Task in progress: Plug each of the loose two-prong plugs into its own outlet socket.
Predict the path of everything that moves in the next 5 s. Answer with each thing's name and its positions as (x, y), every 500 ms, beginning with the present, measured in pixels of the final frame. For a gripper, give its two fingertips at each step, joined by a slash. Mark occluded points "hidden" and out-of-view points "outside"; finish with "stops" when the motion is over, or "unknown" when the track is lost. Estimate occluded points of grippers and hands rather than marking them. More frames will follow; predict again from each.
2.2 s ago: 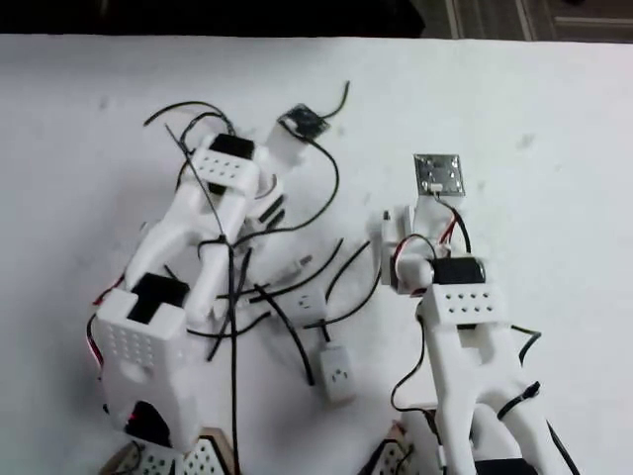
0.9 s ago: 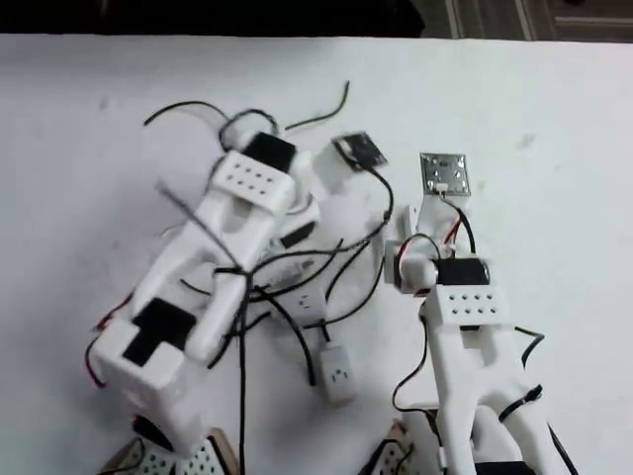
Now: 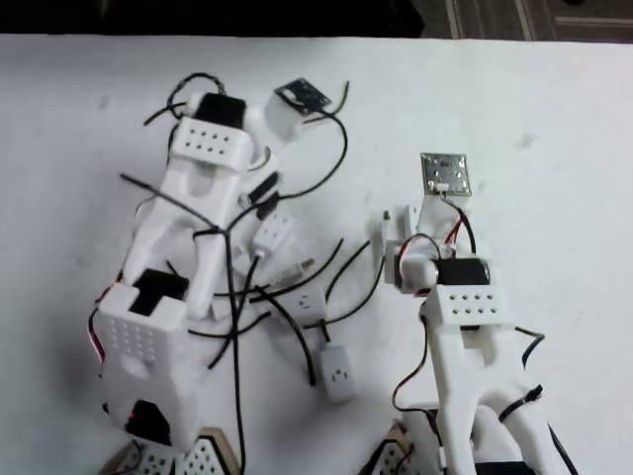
white plug with black cord: (288, 273) (288, 273) (288, 273) (288, 273) (288, 273) (288, 274) (288, 276) (297, 276) (343, 272) (389, 268) (429, 272)
white outlet socket with black cord: (271, 236) (271, 236) (271, 236) (271, 236) (271, 236) (271, 236) (271, 236) (272, 235) (274, 231) (277, 227) (279, 224)
white plug with black cord: (241, 264) (241, 264) (241, 264) (241, 264) (241, 264) (241, 264) (241, 264) (242, 263) (246, 258) (251, 253) (254, 249)
left gripper: (247, 216)/(267, 206) (220, 222)/(239, 211) (179, 270)/(198, 267) (147, 309)/(165, 313) stops
right gripper: (396, 265)/(411, 265) (396, 265)/(411, 265) (345, 273)/(360, 261) (302, 280)/(315, 257) (288, 282)/(295, 257) (281, 284)/(284, 259) (283, 285)/(285, 264) (294, 285)/(296, 267) (340, 281)/(343, 263) (386, 277)/(389, 259) (427, 280)/(430, 263)

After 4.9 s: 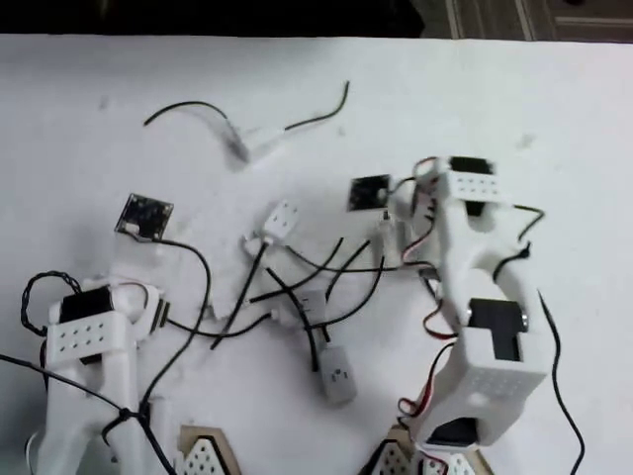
white plug with black cord: (425, 265) (444, 298) (424, 309) (403, 318) (403, 328) (406, 333) (404, 341) (411, 338) (419, 333) hidden hidden
left gripper: (144, 311)/(162, 316) (144, 311)/(162, 316) (144, 312)/(162, 317) (144, 312)/(162, 317) (144, 312)/(162, 317) (144, 312)/(162, 317) (144, 312)/(162, 317) (144, 312)/(162, 317) (144, 309)/(162, 314) (140, 297)/(160, 300) (155, 264)/(177, 266)
right gripper: (423, 274)/(426, 256) (440, 306)/(446, 290) (419, 317)/(427, 301) (398, 325)/(407, 310) (397, 335)/(407, 320) (398, 340)/(411, 323) (398, 346)/(411, 331) (405, 344)/(417, 329) (410, 332)/(422, 318) (395, 292)/(409, 279) (337, 273)/(354, 262)

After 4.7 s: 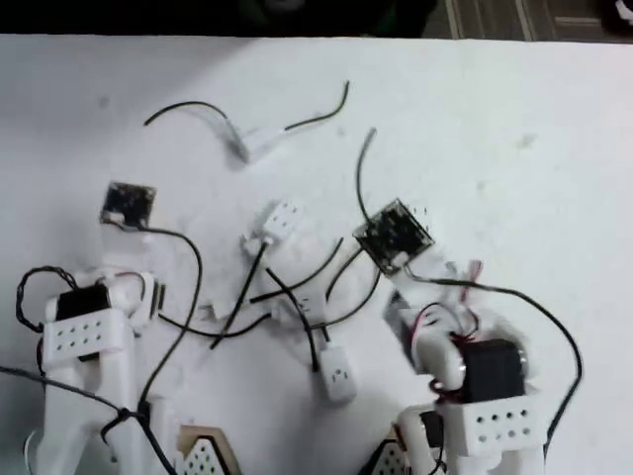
white plug with black cord: hidden (275, 261) (272, 271) (271, 271) (272, 261) (272, 234) (271, 203) (322, 178) (370, 195) (381, 198) (381, 198)
left gripper: (139, 292)/(159, 295) (165, 245)/(188, 247) (200, 233)/(223, 237) (217, 234)/(239, 237) (218, 227)/(241, 226) (186, 245)/(207, 244) (144, 269)/(164, 269) (185, 253)/(208, 253) (237, 231)/(259, 233) (263, 228)/(283, 227) (264, 235)/(283, 229)
right gripper: (390, 276)/(405, 263) (301, 271)/(320, 260) (260, 276)/(281, 266) (257, 277)/(279, 267) (260, 272)/(281, 262) (260, 243)/(280, 234) (260, 209)/(278, 200) (310, 182)/(329, 176) (360, 193)/(380, 193) (371, 195)/(390, 196) (371, 195)/(391, 196)

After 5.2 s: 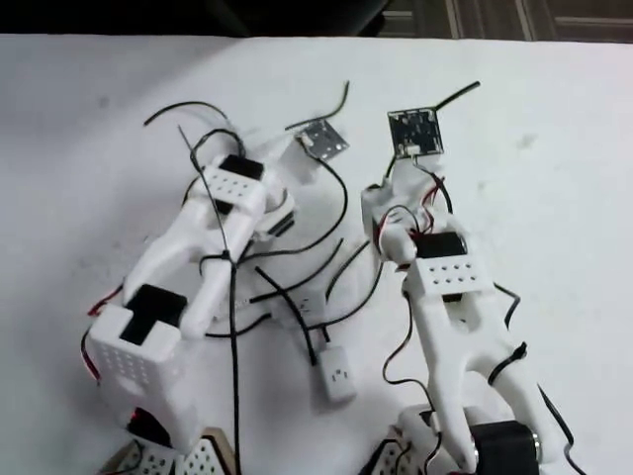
white plug with black cord: (381, 198) (377, 203) (377, 203) (377, 203) (373, 203) (340, 210) (299, 221) (270, 231) (266, 236) (263, 239) (263, 244)
white plug with black cord: (240, 249) hidden (225, 260) (221, 262) stops
left gripper: (263, 237)/(281, 230) (257, 257)/(274, 248) (248, 247)/(269, 244) (239, 244)/(259, 259) (236, 241)/(258, 265) (206, 231)/(234, 247) (174, 253)/(205, 261) (158, 290)/(189, 295) stops
right gripper: (371, 195)/(391, 196) (367, 200)/(387, 201) (367, 200)/(387, 201) (367, 200)/(387, 201) (363, 201)/(383, 201) (330, 209)/(349, 207) (288, 221)/(308, 216) (260, 231)/(279, 226) (256, 235)/(274, 230) (254, 238)/(272, 233) (254, 243)/(272, 238)

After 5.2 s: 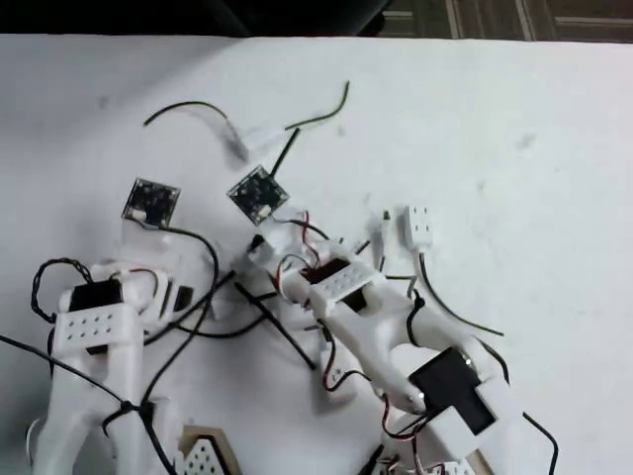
white plug with black cord: (263, 246) (265, 246) (265, 246) (270, 236) (276, 225) (296, 179) (312, 149) stops
white outlet socket with black cord: (255, 256) (255, 256) (255, 256) (259, 246) (263, 235) (282, 187) (299, 157) (300, 165) stops
left gripper: (160, 294)/(191, 299) (160, 292)/(191, 296) (160, 292)/(191, 296) (161, 293)/(191, 297) (161, 294)/(192, 298) (161, 294)/(192, 299) (161, 294)/(192, 299) (160, 294)/(190, 297) (152, 291)/(183, 294) (145, 289)/(176, 292) (143, 289)/(174, 291)
right gripper: (254, 245)/(272, 239) (257, 249)/(274, 239) (257, 249)/(274, 239) (263, 239)/(279, 229) (268, 228)/(284, 219) (287, 181)/(305, 175) (305, 151)/(326, 147) (307, 171)/(335, 163) (280, 233)/(304, 218) (253, 294)/(272, 274) (233, 287)/(246, 273)

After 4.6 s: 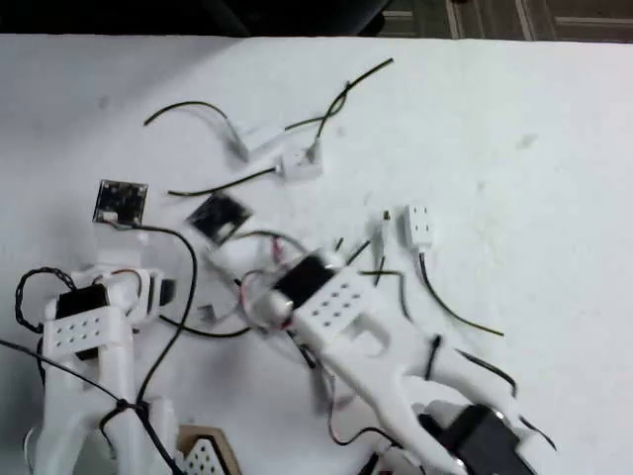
white plug with black cord: (219, 261) (222, 265) (257, 259) (364, 231) (360, 287) (367, 303) (365, 293) (363, 283) (367, 258) (380, 214) (392, 205)
right gripper: (247, 307)/(266, 285) (229, 282)/(241, 270) (252, 267)/(268, 255) (359, 240)/(378, 234) (349, 283)/(366, 275) (354, 292)/(370, 284) (354, 286)/(370, 279) (353, 280)/(370, 273) (357, 257)/(375, 256) (369, 206)/(391, 215) (381, 192)/(404, 202)

